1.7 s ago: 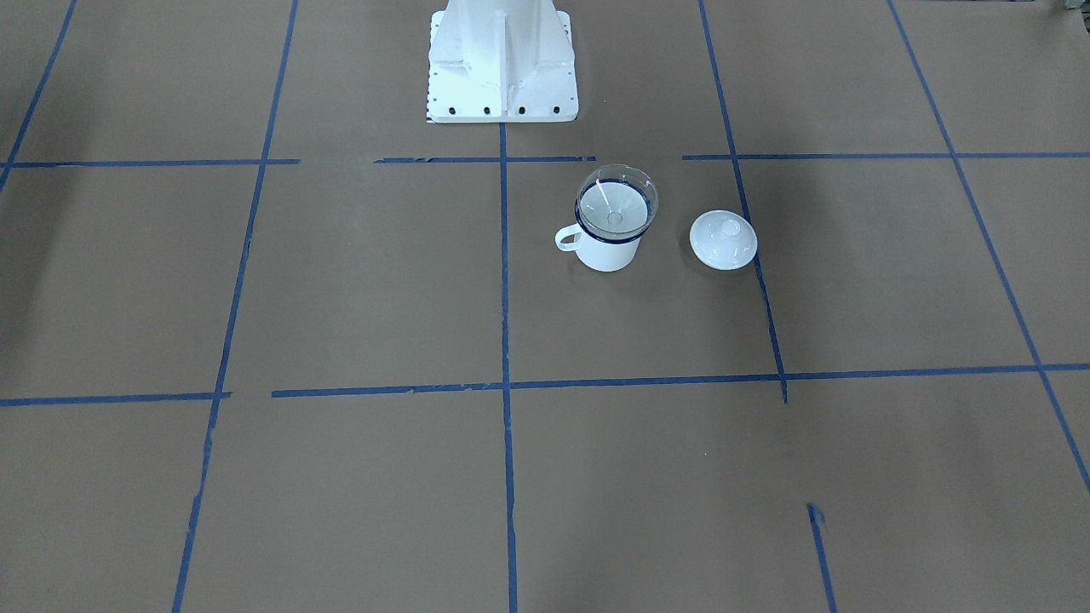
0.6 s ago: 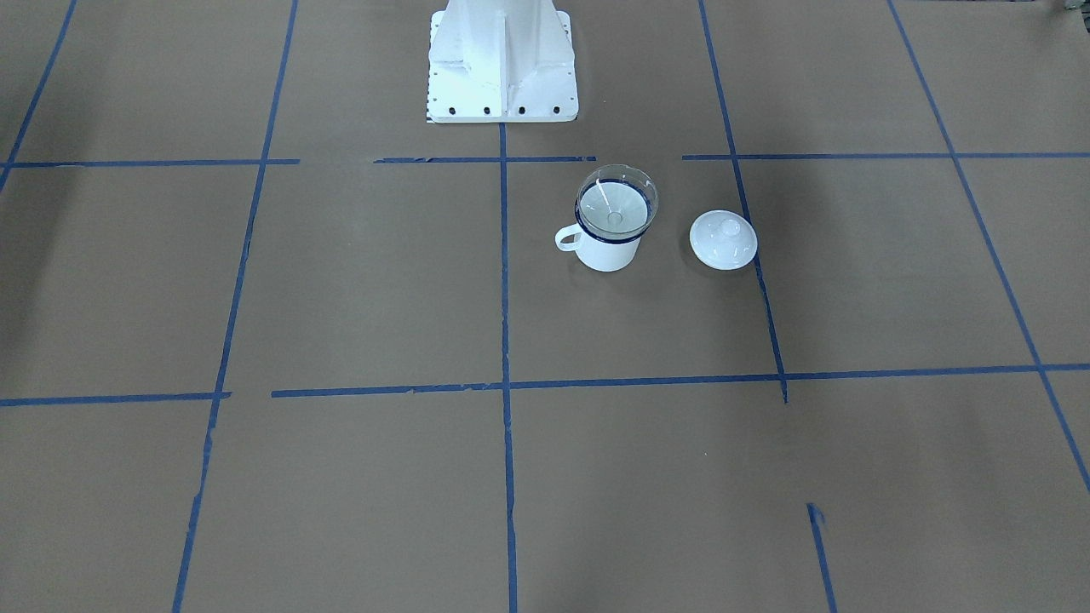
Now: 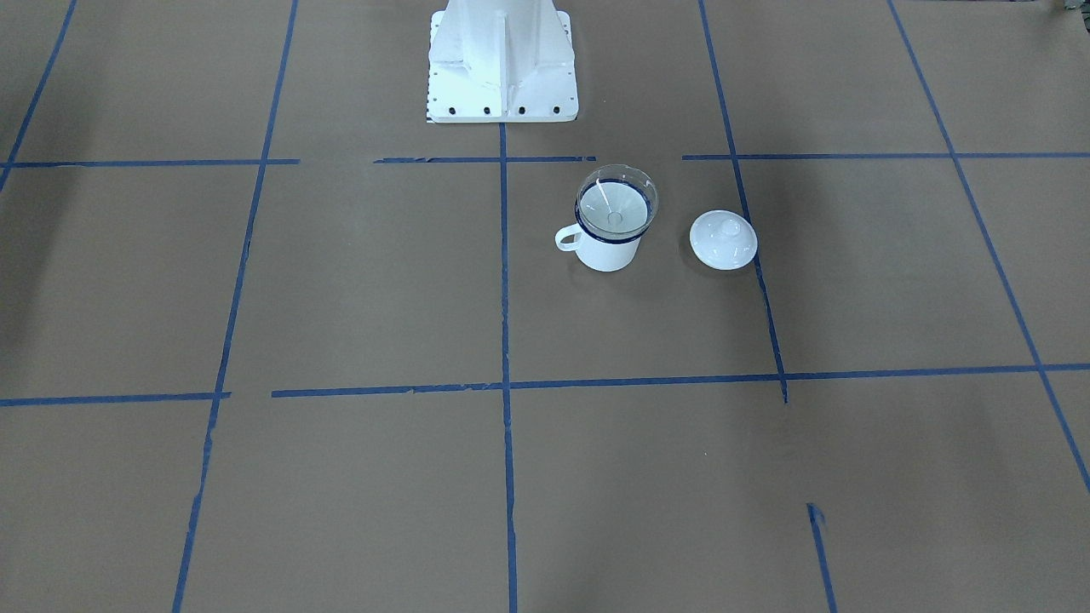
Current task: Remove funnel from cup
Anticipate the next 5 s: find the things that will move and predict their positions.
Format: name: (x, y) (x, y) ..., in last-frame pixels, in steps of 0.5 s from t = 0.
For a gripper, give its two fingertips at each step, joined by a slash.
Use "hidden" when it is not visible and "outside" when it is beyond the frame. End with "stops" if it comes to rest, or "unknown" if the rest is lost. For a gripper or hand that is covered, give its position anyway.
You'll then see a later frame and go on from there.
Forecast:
robot's left gripper: outside outside outside outside (967, 242)/(914, 263) (753, 219)/(703, 250) (655, 196)/(606, 228) (621, 201)/(578, 229) (607, 210)/(575, 231) (593, 220)/(589, 222) (589, 211)/(587, 212)

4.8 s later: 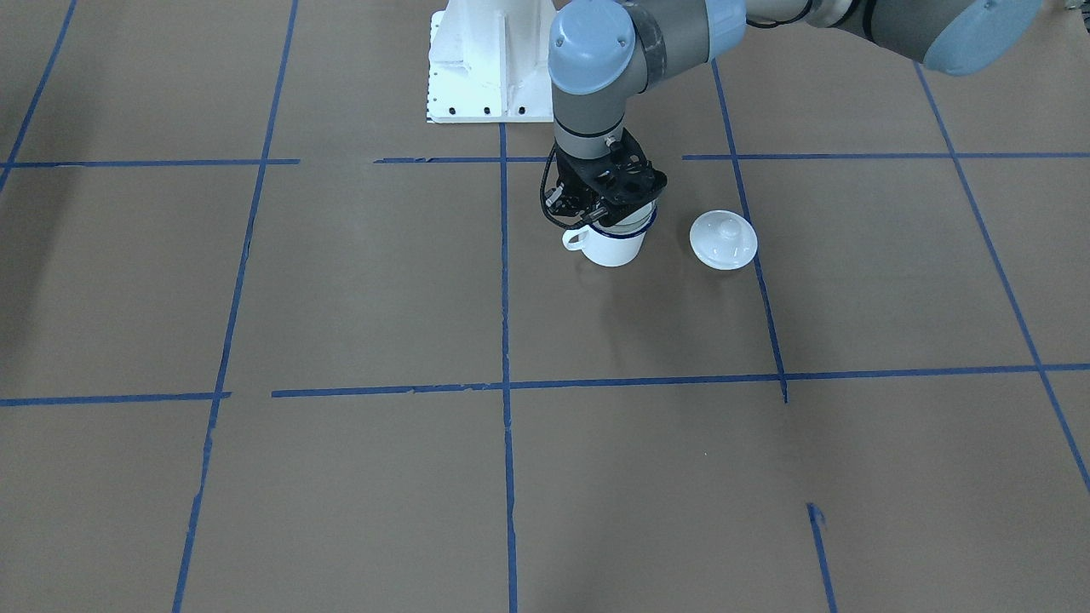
clear plastic funnel: (620, 204) (652, 227) (685, 249) (699, 322) (717, 404) (735, 483) (713, 471) (704, 472) stops
robot's left gripper: (589, 217)/(587, 218) (600, 195)/(598, 196) (643, 253)/(641, 255) (684, 376)/(683, 377) (730, 475)/(729, 476) (730, 490)/(729, 491) (706, 477)/(705, 478) (704, 468)/(698, 477) (718, 415)/(689, 436) (750, 334)/(706, 354) (777, 260)/(731, 274)

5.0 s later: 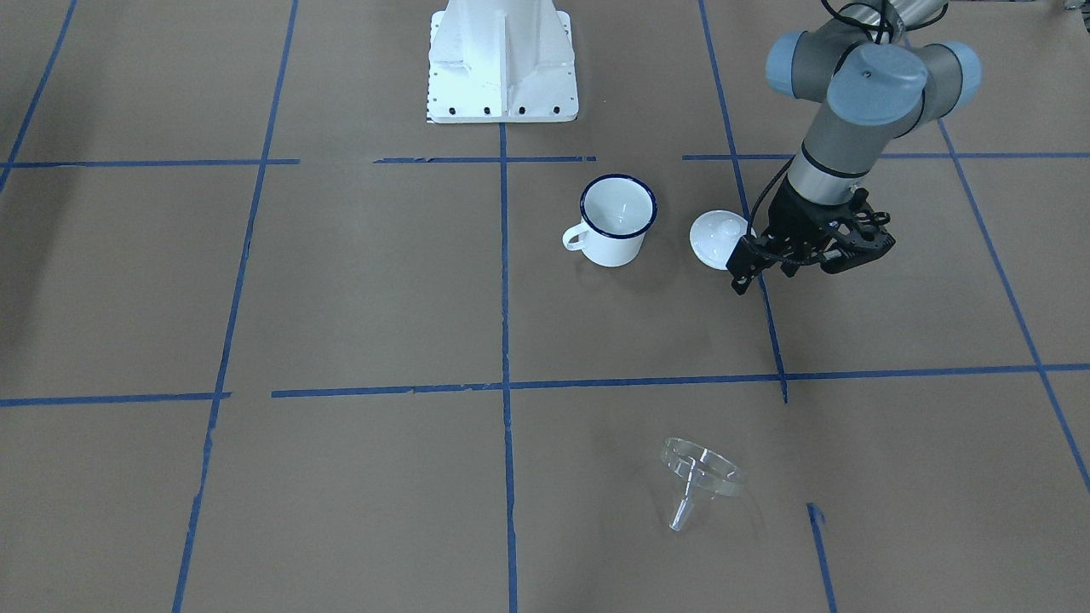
white round lid: (724, 240) (724, 240) (724, 240) (724, 240) (724, 240) (725, 239) (727, 239) (728, 231) (701, 220) (661, 208) (633, 201)
robot's left gripper: (780, 265)/(734, 279) (736, 224)/(692, 238) (731, 215)/(690, 230) (735, 217)/(697, 231) (739, 221)/(706, 234) (743, 228)/(716, 239) (743, 232)/(722, 240) (745, 219)/(727, 227) (730, 201)/(710, 211) (666, 189)/(646, 199) (643, 189)/(624, 200)

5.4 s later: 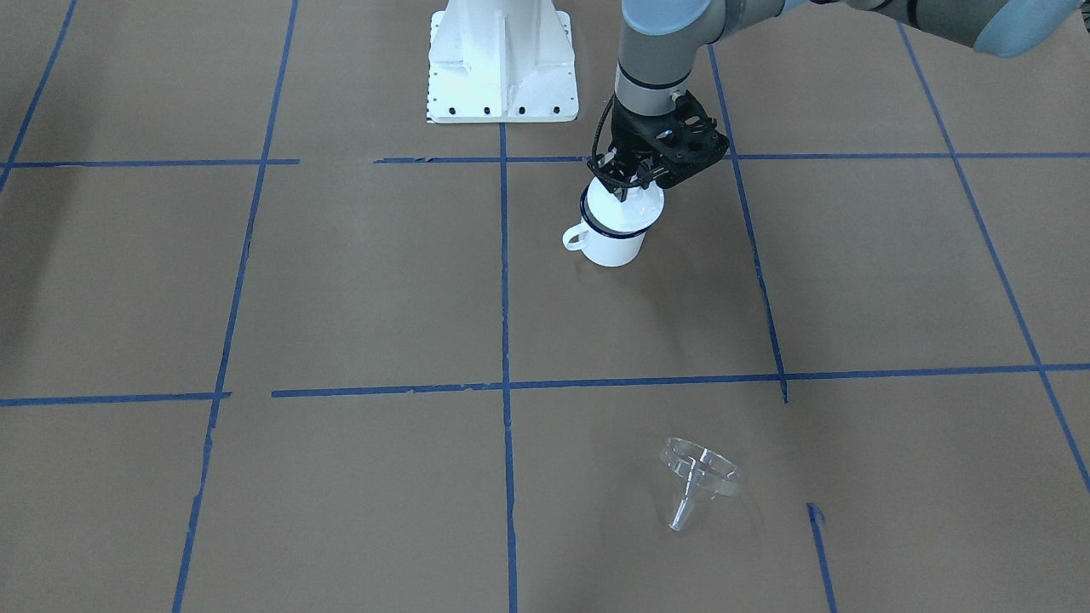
robot's left gripper: (639, 188)/(620, 198) (636, 190)/(617, 201) (635, 190)/(616, 201) (635, 190)/(615, 201) (645, 183)/(607, 203) (685, 195)/(640, 211) (870, 230)/(812, 240) outside/(1072, 249) outside outside outside

